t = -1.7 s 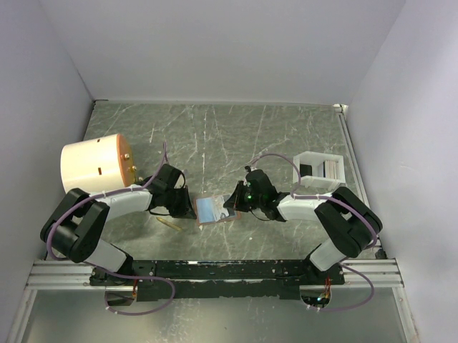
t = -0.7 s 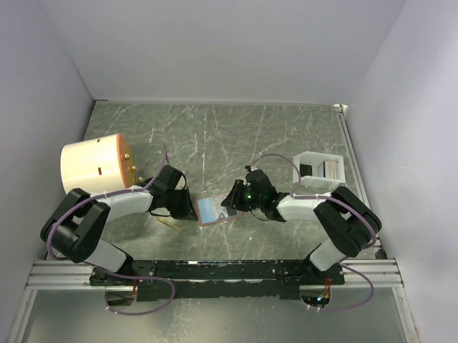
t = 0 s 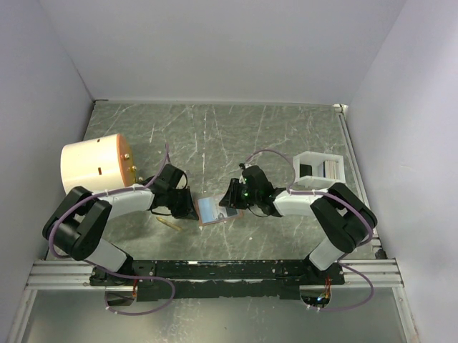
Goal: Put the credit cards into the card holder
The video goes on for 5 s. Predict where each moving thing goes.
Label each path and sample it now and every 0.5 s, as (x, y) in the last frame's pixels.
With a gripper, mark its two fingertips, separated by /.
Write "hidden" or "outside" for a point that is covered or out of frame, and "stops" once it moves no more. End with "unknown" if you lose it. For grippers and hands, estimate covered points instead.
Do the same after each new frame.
robot's left gripper: (198, 218)/(198, 218) (199, 216)/(199, 216) (200, 215)/(200, 215) (200, 215)/(200, 215) (200, 215)/(200, 215) (200, 214)/(200, 214) (200, 214)/(200, 214) (200, 213)/(200, 213) (202, 210)/(202, 210) (195, 198)/(204, 197) (182, 193)/(202, 194)
robot's right gripper: (220, 204)/(225, 204) (217, 206)/(222, 206) (216, 205)/(222, 205) (218, 203)/(226, 203) (215, 203)/(224, 204) (211, 204)/(220, 204) (215, 200)/(226, 200) (212, 202)/(222, 203) (209, 205)/(218, 206) (230, 179)/(242, 179) (283, 155)/(296, 155)

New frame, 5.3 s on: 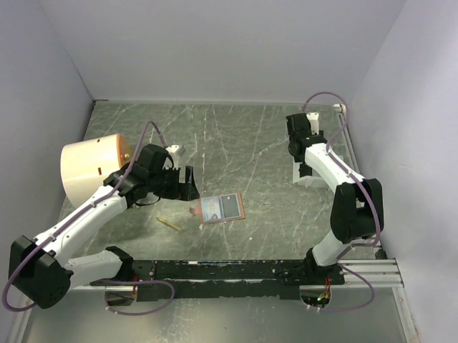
robot's right gripper: (310, 155)/(320, 156) (320, 164)/(328, 164) (323, 167)/(331, 167) (324, 167)/(331, 167) (325, 166)/(330, 166) (326, 165)/(330, 165) (327, 164)/(329, 164) (324, 165)/(332, 165) (326, 166)/(331, 166) (329, 164)/(332, 164) (325, 162)/(326, 162)

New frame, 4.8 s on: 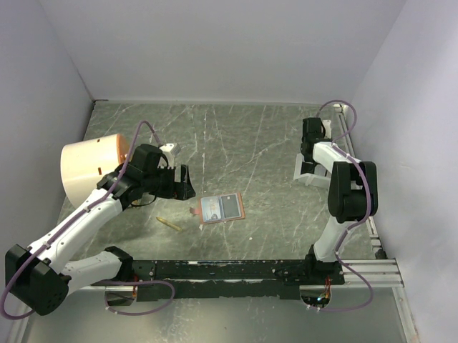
silver credit card with black stripe: hidden hidden (293, 149) (265, 160) (231, 172) (224, 173) (219, 175) (218, 176) (216, 177) (215, 177) (211, 182)
robot's left gripper: (175, 191)/(194, 193) (175, 191)/(194, 193) (178, 192)/(196, 193) (194, 186)/(205, 184) (203, 177)/(211, 172) (210, 174)/(212, 172) (210, 177)/(210, 177) (209, 178)/(210, 178) (206, 178)/(211, 174) (207, 178)/(209, 176) (207, 179)/(207, 179)
robot's right gripper: (330, 163)/(331, 163) (321, 158)/(322, 158) (313, 142)/(314, 143) (270, 148)/(271, 148) (235, 164)/(236, 164) (227, 164)/(227, 164) (225, 165)/(225, 166) (223, 166)/(223, 166) (221, 168)/(221, 168) (221, 168)/(221, 168) (220, 174)/(222, 176)

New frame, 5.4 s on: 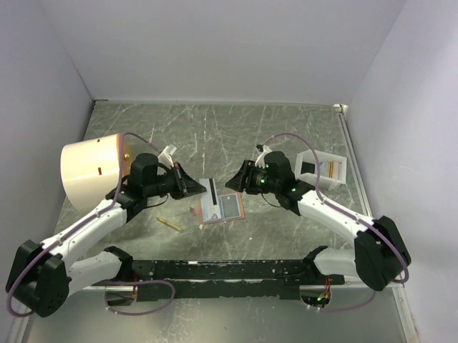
silver credit card with black stripe: (208, 192) (210, 203) (209, 206) (208, 209) (207, 210) (207, 210) (207, 210) (209, 209) stops
robot's left gripper: (205, 189)/(205, 189) (207, 198)/(207, 198) (209, 204)/(209, 204) stops
robot's right gripper: (227, 184)/(234, 186) (235, 202)/(243, 202) (236, 207)/(239, 207) (234, 209)/(237, 209) (229, 205)/(233, 205) stops

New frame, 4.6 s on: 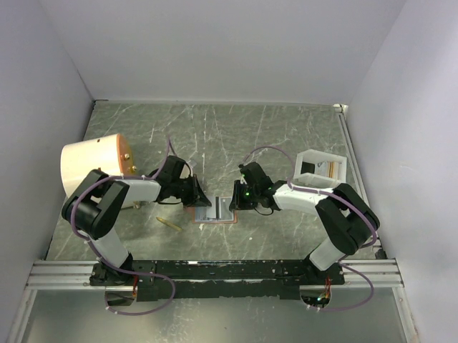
silver credit card with black stripe: (210, 208) (211, 208) (212, 209) (213, 209) (216, 209) (219, 209) (221, 209) stops
robot's left gripper: (210, 205)/(210, 205) (212, 207)/(212, 207) (209, 208)/(215, 205) (206, 207)/(214, 204) (209, 208)/(215, 205) (214, 208)/(220, 205) (217, 208)/(223, 205) (217, 208)/(226, 205) (202, 203)/(213, 198) (196, 207)/(209, 202) (197, 206)/(209, 200)

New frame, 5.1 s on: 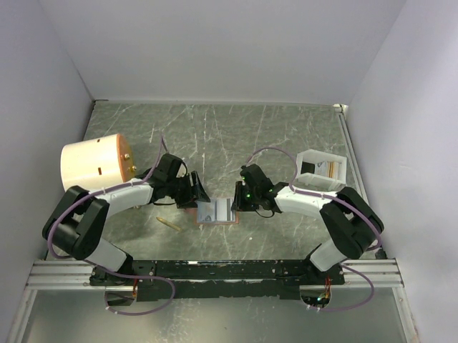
robot's left gripper: (197, 205)/(209, 200) (199, 206)/(211, 200) (207, 203)/(217, 197) (213, 202)/(222, 196) (219, 201)/(229, 196) (214, 202)/(224, 197) (200, 193)/(212, 189) (186, 193)/(206, 194) (179, 193)/(198, 200) (175, 190)/(195, 197) (173, 188)/(193, 195)
robot's right gripper: (232, 209)/(236, 209) (232, 208)/(236, 209) (231, 208)/(236, 209) (234, 205)/(241, 205) (232, 204)/(239, 205) (227, 205)/(233, 206) (230, 198)/(237, 197) (264, 159)/(273, 158) (316, 155)/(328, 156) (318, 165)/(331, 165) (319, 169)/(334, 168)

